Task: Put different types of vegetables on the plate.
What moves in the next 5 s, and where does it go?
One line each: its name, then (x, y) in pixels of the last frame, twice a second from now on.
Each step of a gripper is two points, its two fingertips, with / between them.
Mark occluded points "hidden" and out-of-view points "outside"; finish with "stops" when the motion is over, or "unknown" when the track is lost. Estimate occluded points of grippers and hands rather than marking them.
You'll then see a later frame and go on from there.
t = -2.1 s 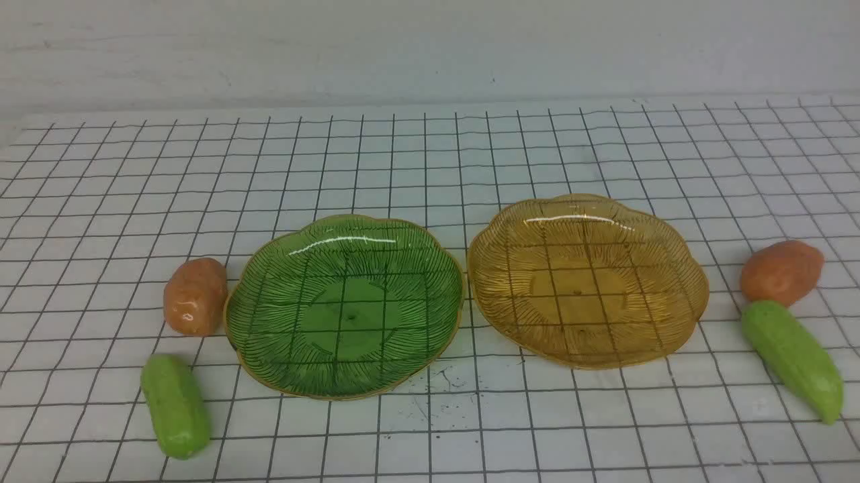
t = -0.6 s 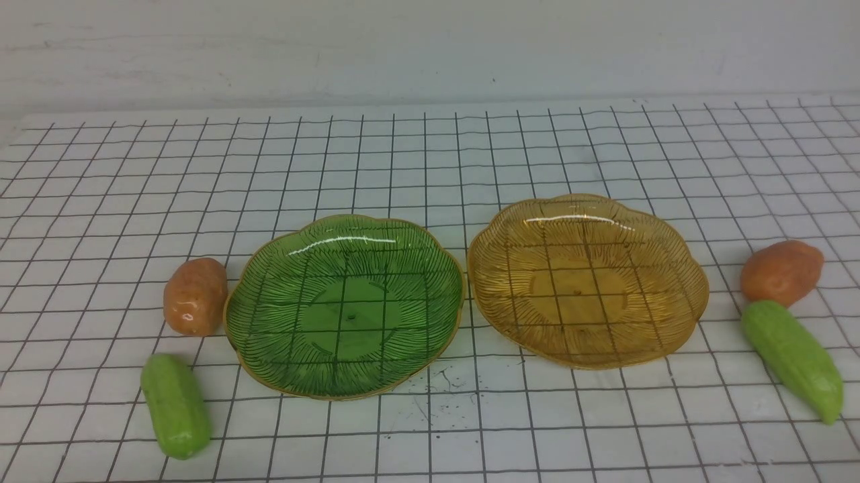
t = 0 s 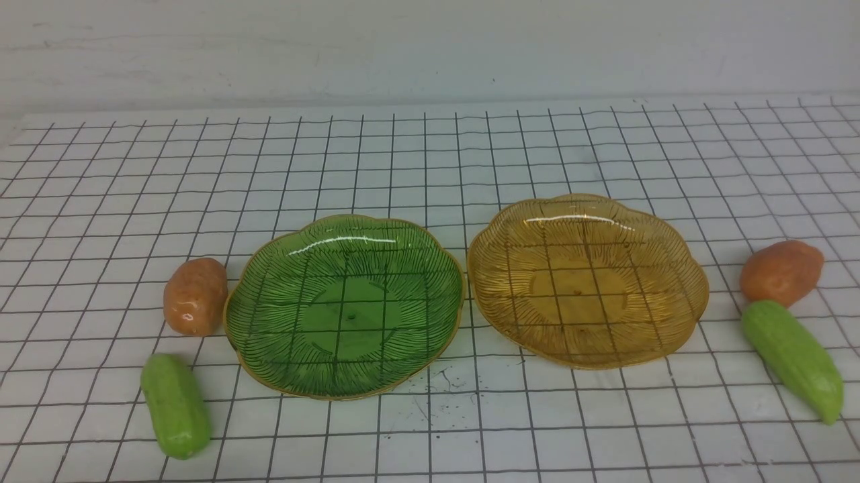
green gourd: (793, 358) (793, 358) (793, 358) (794, 358) (795, 358) (798, 327) (802, 276) (702, 240) (627, 255) (625, 268) (628, 266)
robot's left gripper: outside outside (91, 400)/(91, 400) outside outside outside outside outside outside outside (159, 469)/(162, 468)
robot's right gripper: outside outside outside outside (810, 350)/(854, 351) (778, 356)/(849, 349) (800, 374)/(849, 370) (628, 232)/(666, 229) (609, 264)/(662, 255) (654, 231)/(713, 223) (809, 234)/(811, 235)

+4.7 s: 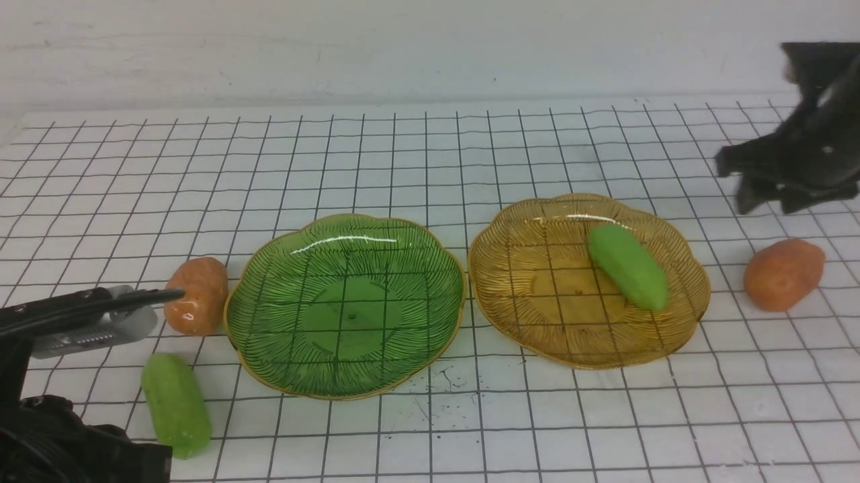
brown potato: (783, 274) (783, 274) (782, 271) (801, 248) (692, 229) (440, 232) (391, 290) (371, 311) (351, 331) stops
green gourd: (176, 405) (176, 405) (176, 405) (176, 405) (176, 405) (176, 405) (175, 405) (170, 402) (165, 399) (142, 356) (373, 221)
robot's left gripper: outside (159, 464)/(162, 464) (159, 463)/(162, 463) (158, 464)/(161, 463) (158, 467)/(161, 466) (154, 463)/(159, 462) (115, 464)/(137, 460) (92, 437)/(156, 419) (130, 421)/(185, 399) (140, 428)/(185, 413) (311, 238)/(356, 232)
robot's right gripper: (744, 207)/(782, 206) (800, 239)/(815, 243) (772, 247)/(839, 282) (765, 275)/(816, 300) (706, 139)/(757, 154) (374, 236)/(418, 224) (375, 279)/(432, 251) (414, 218)/(431, 211) (557, 333)/(557, 333) (692, 424)/(692, 424) outside

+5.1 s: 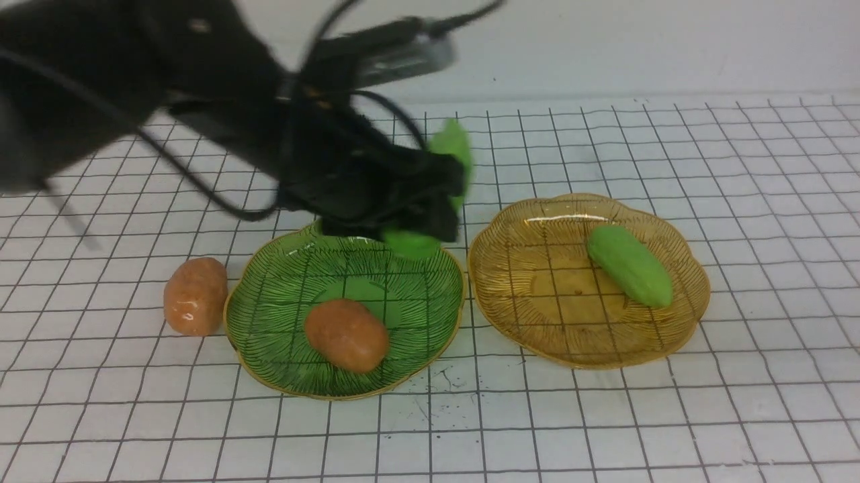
green gourd: (431, 190) (509, 263) (549, 302) (562, 304) stops
brown potato: (196, 297) (196, 297) (196, 297) (196, 297) (196, 297) (195, 298) (238, 296) (311, 291) (384, 286) (394, 282) (394, 284)
robot's left gripper: (406, 234)/(450, 232) (536, 264)/(600, 267) (396, 17)/(407, 16) (238, 199)/(238, 199) (172, 272)/(199, 270) (174, 276)/(231, 272) (131, 231)/(182, 230) (356, 233)/(396, 231) (367, 250)/(412, 249) (374, 178)/(421, 174) (400, 135)/(400, 135)

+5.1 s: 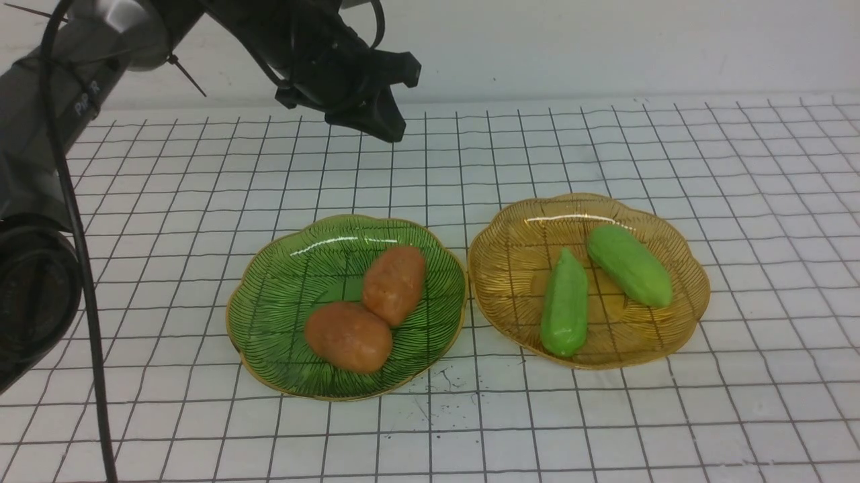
robot's left gripper: (400, 135)/(400, 135) (378, 88)/(378, 88) outside outside outside (130, 156)/(130, 156) (172, 352)/(172, 352) (173, 433)/(173, 433) (84, 464)/(84, 464) outside outside

